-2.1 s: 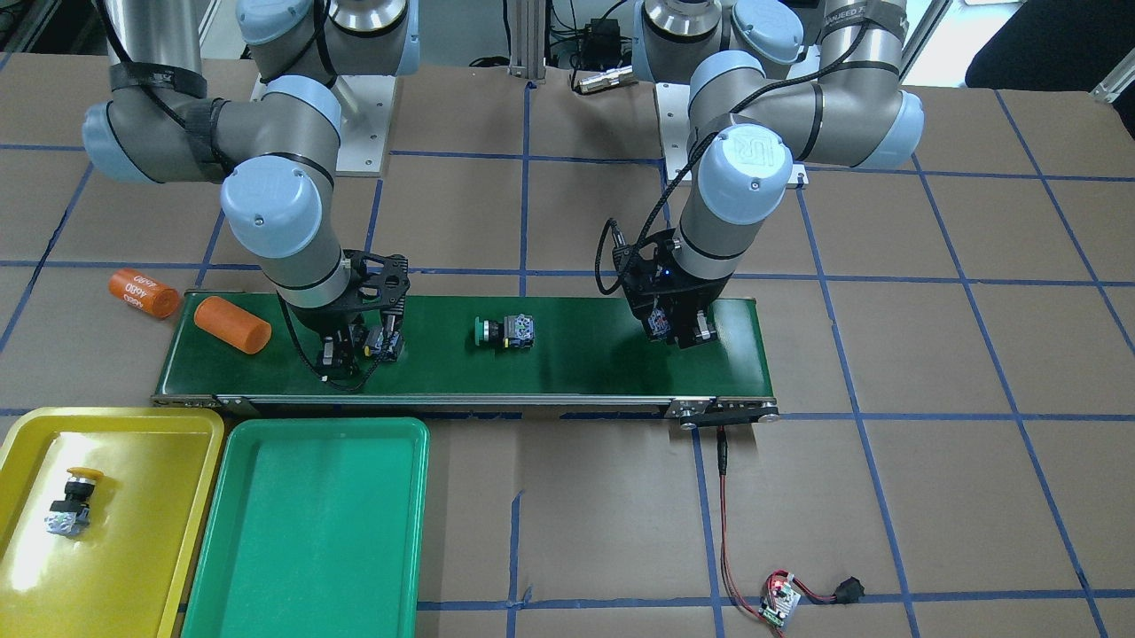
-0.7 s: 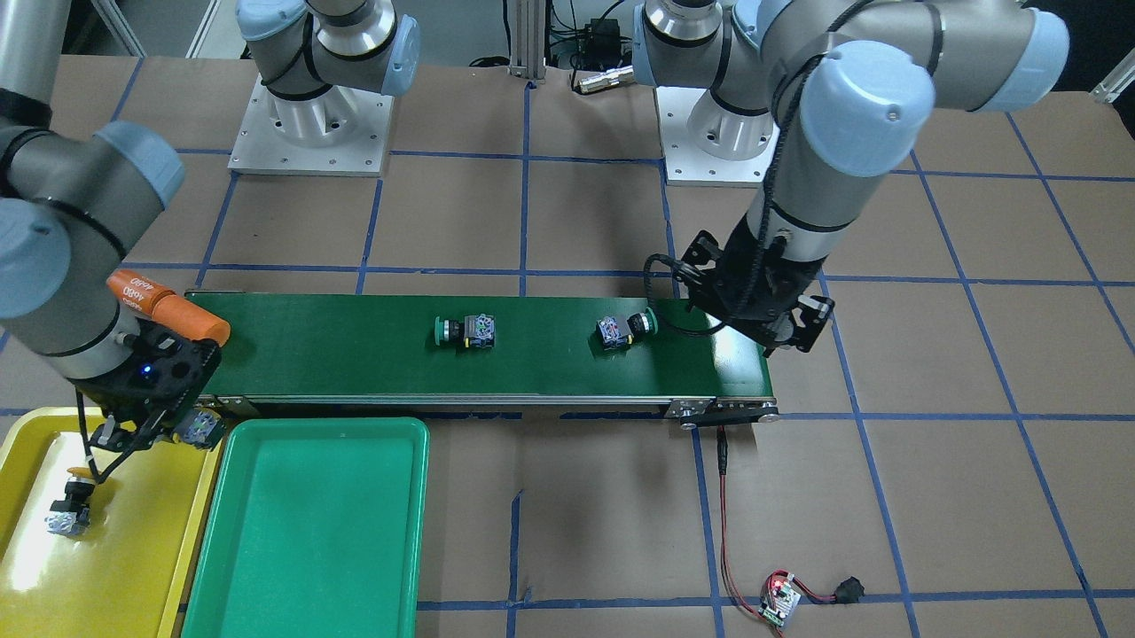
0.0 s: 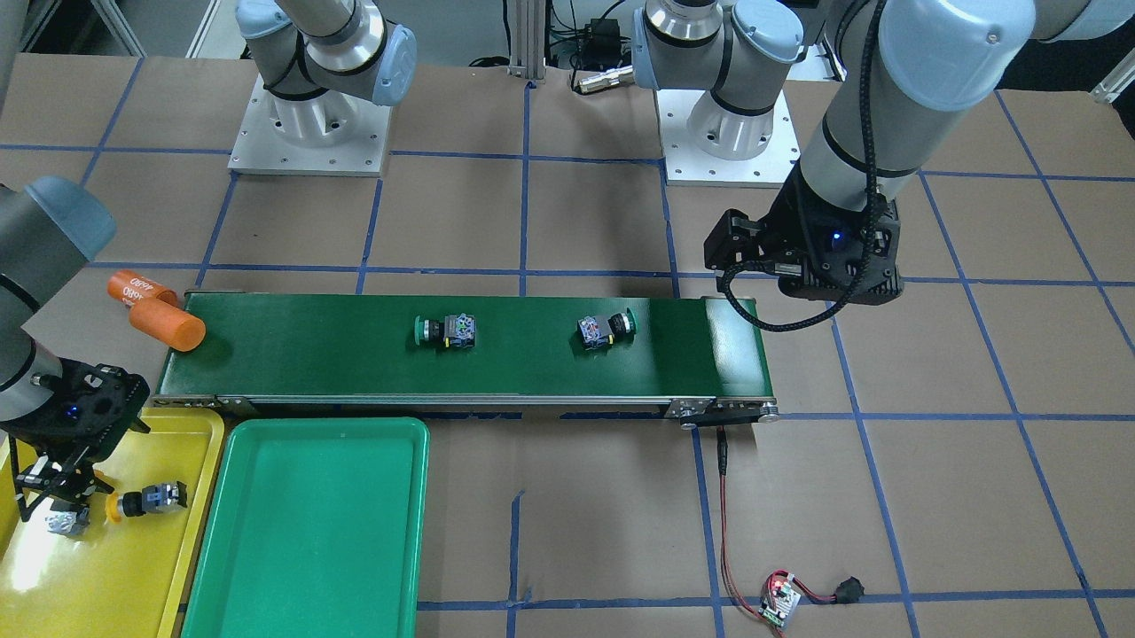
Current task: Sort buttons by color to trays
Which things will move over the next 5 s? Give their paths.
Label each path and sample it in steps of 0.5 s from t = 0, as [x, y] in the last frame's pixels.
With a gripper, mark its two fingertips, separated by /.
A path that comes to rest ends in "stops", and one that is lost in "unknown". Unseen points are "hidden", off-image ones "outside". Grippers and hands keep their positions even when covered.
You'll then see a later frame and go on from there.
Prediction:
orange cylinder: [167, 323] hidden hidden hidden [112, 326] [112, 326] [112, 326] [112, 326] hidden hidden hidden
green-capped push button: [445, 330] [429, 330] [416, 330] [403, 330] [389, 330] [377, 331] [368, 333] [350, 360] [318, 418] [287, 476] [286, 478]
green-capped push button: [607, 328] [590, 328] [577, 328] [564, 328] [551, 328] [538, 328] [525, 328] [512, 328] [497, 328] [483, 328] [471, 328]
robot's left gripper: [803, 293]/[721, 285] [781, 280]/[699, 277] [778, 277]/[697, 275] [779, 275]/[697, 274] [779, 263]/[695, 263] [782, 260]/[697, 259] stops
robot's right gripper: [140, 427]/[105, 483] [187, 338]/[163, 405] [254, 306]/[241, 370] [310, 301]/[304, 361] [345, 297]/[341, 355] [359, 301]/[355, 356] [357, 320]/[356, 344] [324, 361]/[318, 383] [248, 438]/[237, 462] [239, 438]/[220, 483] [261, 348]/[242, 413]

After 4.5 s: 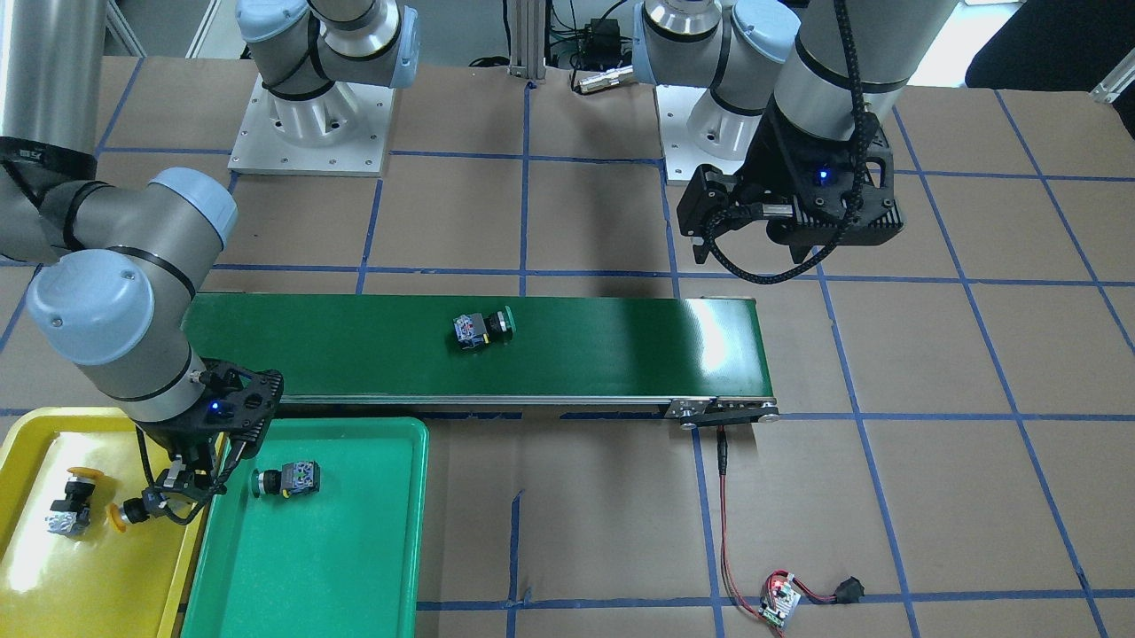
green-capped push button: [482, 328] [470, 328] [458, 328] [445, 328] [432, 327] [419, 326] [405, 332] [388, 343] [372, 354] [349, 393] [321, 458]
robot's right gripper: [239, 435]/[219, 483] [262, 345]/[244, 410] [309, 304]/[302, 362] [347, 297]/[340, 352] [357, 296]/[350, 351] [365, 296]/[359, 350] [371, 296]/[365, 350] [371, 304]/[367, 347] [362, 324]/[358, 349] [319, 404]/[310, 433] [302, 433]/[287, 481]

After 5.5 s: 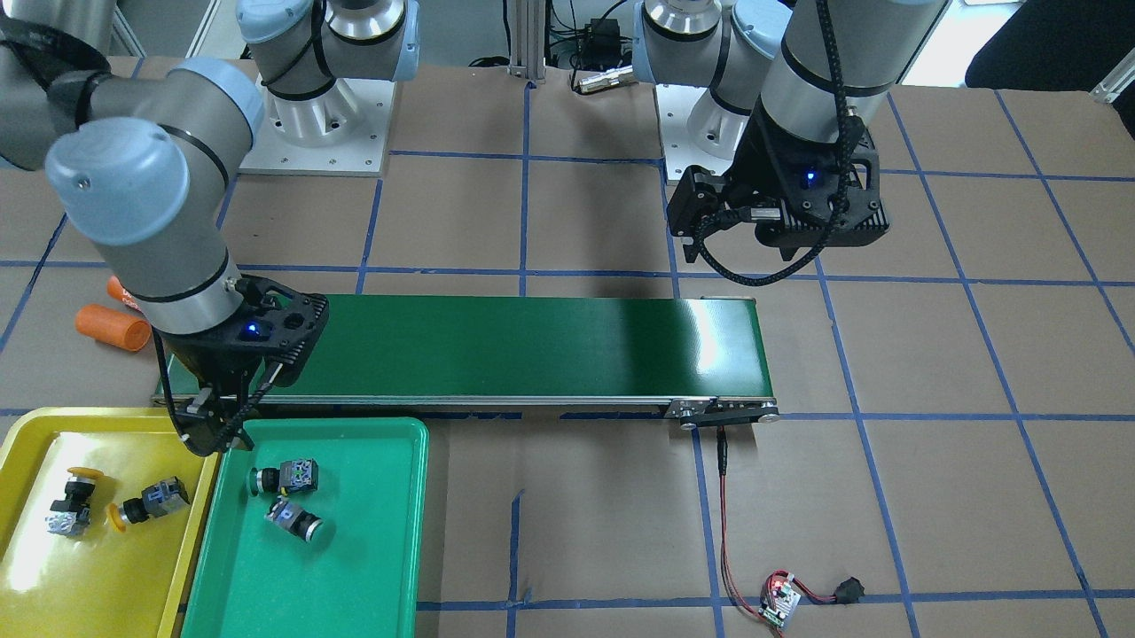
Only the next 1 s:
robot's right gripper: [283, 370]/[246, 440] [282, 258]/[207, 316] [300, 210]/[201, 241]

